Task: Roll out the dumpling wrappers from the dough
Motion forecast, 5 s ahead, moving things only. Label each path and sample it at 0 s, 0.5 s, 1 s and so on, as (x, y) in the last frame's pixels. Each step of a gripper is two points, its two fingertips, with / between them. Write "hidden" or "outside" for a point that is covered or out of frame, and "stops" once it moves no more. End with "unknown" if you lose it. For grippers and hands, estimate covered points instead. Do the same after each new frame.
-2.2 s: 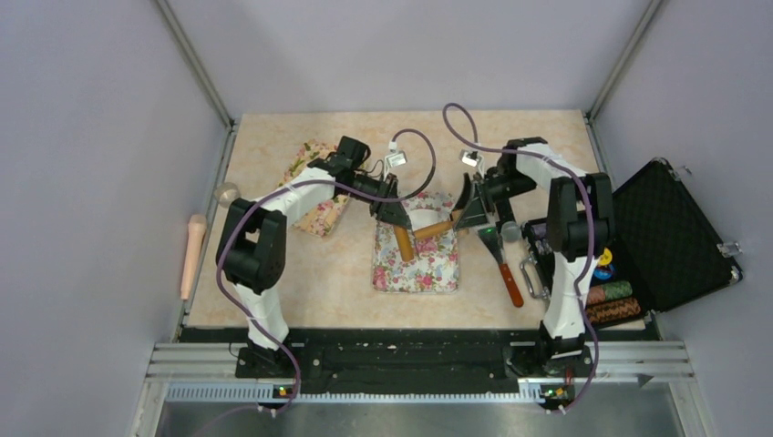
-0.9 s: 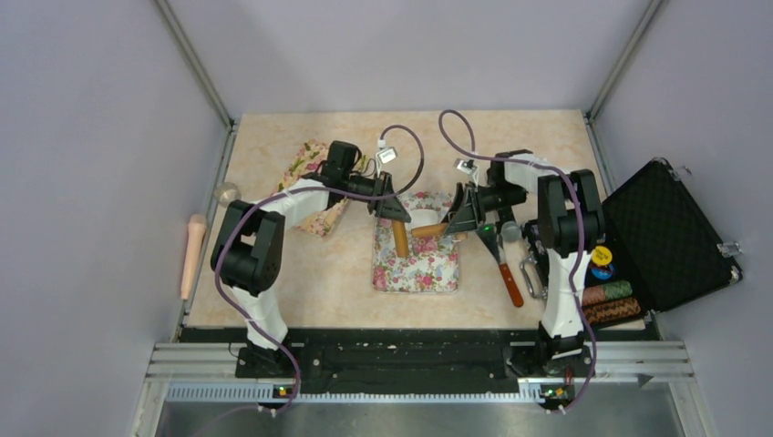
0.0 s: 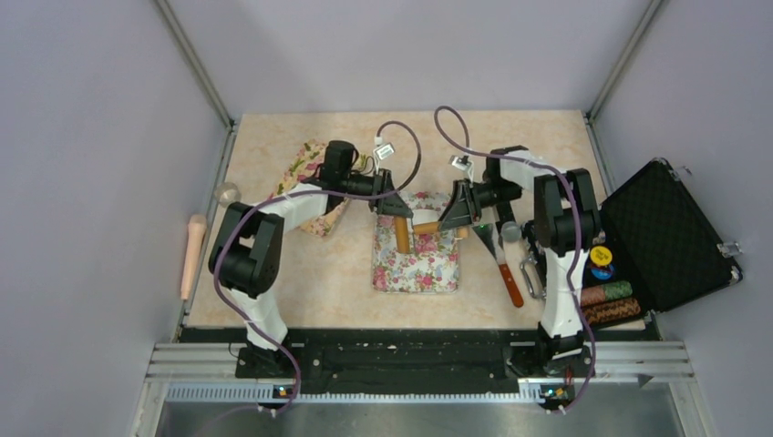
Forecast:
wooden dough roller: (426, 231) (442, 211) (458, 192) (436, 184) (425, 206) (422, 221) (423, 222) (423, 224) (420, 228) stops
left gripper: (405, 218)/(413, 215) (395, 207)/(402, 202) (385, 195)/(391, 190) (373, 187)/(381, 183) (372, 196)/(380, 191) (373, 205)/(379, 201) (376, 205)/(382, 203) stops
right gripper: (440, 232)/(437, 221) (455, 213)/(452, 202) (470, 193)/(466, 184) (442, 187)/(436, 178) (429, 209)/(422, 200) (425, 227)/(418, 218) (428, 232)/(420, 222) (428, 234)/(420, 224) (424, 239)/(417, 229) (424, 245)/(416, 235) (422, 246)/(415, 236)

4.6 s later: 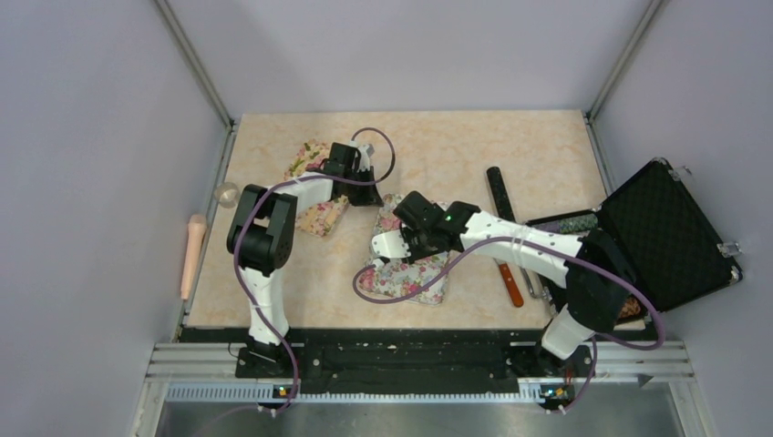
wooden dough roller: (420, 234) (418, 233) (419, 234) (428, 241) (428, 242) (431, 237) (434, 232) (435, 222) (436, 209) (436, 210) (435, 218)
left gripper: (379, 206)/(384, 204) (379, 206)/(384, 204) (379, 206)/(384, 204) (379, 206)/(384, 204) (380, 206)/(385, 204) (384, 204)/(389, 201) (387, 202)/(394, 198) (395, 211)/(403, 206) (407, 228)/(415, 224) stops
right gripper: (424, 246)/(417, 237) (421, 246)/(414, 236) (421, 247)/(414, 238) (431, 256)/(423, 248) (432, 256)/(424, 248) (438, 243)/(429, 235) (443, 230)/(434, 223) (446, 219)/(437, 212) (448, 210)/(438, 202) stops

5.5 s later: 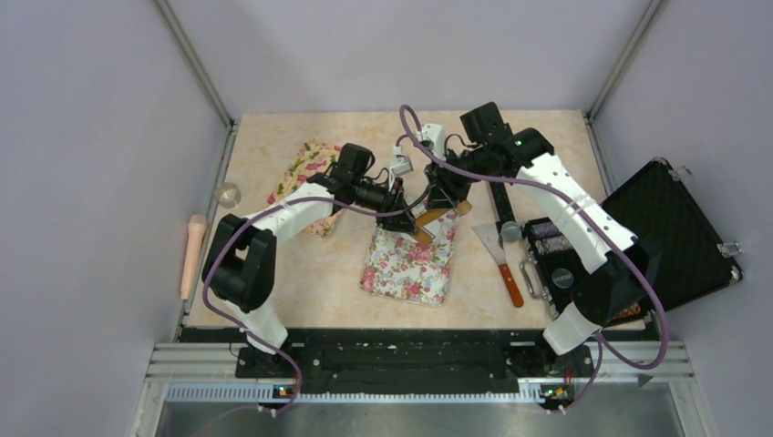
left gripper: (411, 234)/(420, 231) (417, 241)/(426, 237) (423, 247)/(432, 244) (423, 246)/(432, 242) (423, 245)/(432, 241) (416, 234)/(426, 231) (401, 217)/(409, 212) (389, 210)/(397, 205) (380, 208)/(386, 203) stops
right gripper: (441, 214)/(431, 208) (444, 220)/(436, 212) (447, 227)/(441, 217) (446, 227)/(442, 214) (445, 227)/(441, 211) (446, 223)/(442, 211) (447, 219)/(442, 212) (440, 226)/(432, 218) (431, 230)/(422, 221) (427, 232)/(418, 223) (426, 240)/(417, 231)

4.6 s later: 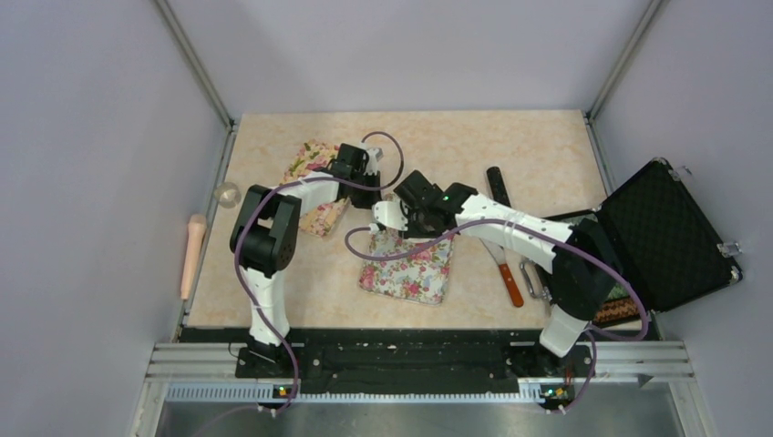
wooden dough roller: (420, 223) (420, 230) (421, 234) (417, 227) (415, 225) (414, 227) (415, 231) (416, 234) (417, 236) (419, 239) (421, 243)
right gripper: (426, 232)/(418, 223) (426, 240)/(417, 232) (427, 244)/(419, 236) (423, 237)/(415, 229) (420, 235)/(412, 226) (419, 238)/(411, 230) (420, 243)/(411, 234) (421, 246)/(412, 238) (422, 249)/(414, 241) (424, 253)/(415, 245) (427, 259)/(418, 250)

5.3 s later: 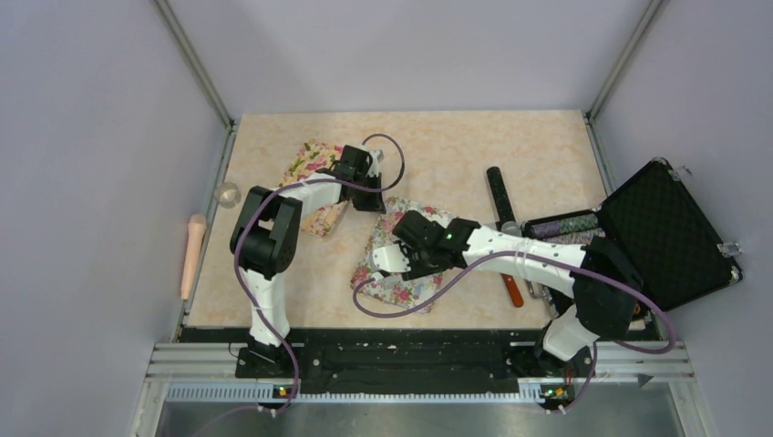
wooden dough roller: (423, 245) (424, 248) (425, 251) (426, 254) (426, 257) (422, 252) (421, 242) (418, 229) (412, 211) (417, 218) (421, 224)
right gripper: (429, 262)/(420, 254) (431, 266)/(422, 257) (432, 269)/(424, 261) (434, 271)/(425, 262) (436, 272)/(427, 264) (434, 260)/(425, 251) (430, 252)/(421, 244) (425, 240)/(417, 232) (420, 222)/(412, 214) (428, 228)/(420, 220) (435, 234)/(427, 226)

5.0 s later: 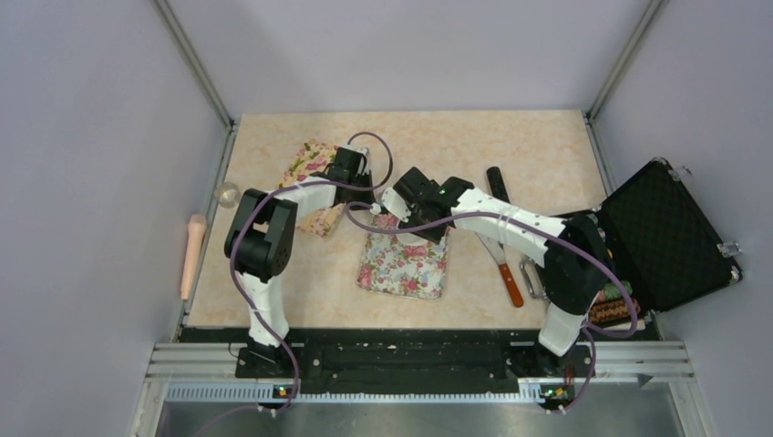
wooden dough roller: (422, 225) (418, 231) (418, 235) (416, 245) (422, 259) (428, 271) (432, 252) (429, 240) (428, 237) (411, 229) (409, 216)
left gripper: (372, 210)/(377, 208) (371, 210)/(376, 208) (371, 210)/(376, 208) (371, 210)/(376, 208) (371, 210)/(376, 208) (371, 210)/(376, 208) (371, 210)/(376, 208) (371, 210)/(376, 208) (371, 210)/(377, 208) (381, 199)/(388, 195) (390, 195)/(398, 190)
right gripper: (435, 234)/(428, 226) (433, 242)/(425, 234) (433, 248)/(427, 239) (434, 256)/(428, 246) (438, 270)/(434, 259) (443, 281)/(440, 270) (448, 267)/(444, 258) (445, 266)/(452, 259) (440, 262)/(448, 256) (430, 239)/(431, 231) (431, 217)/(428, 208)

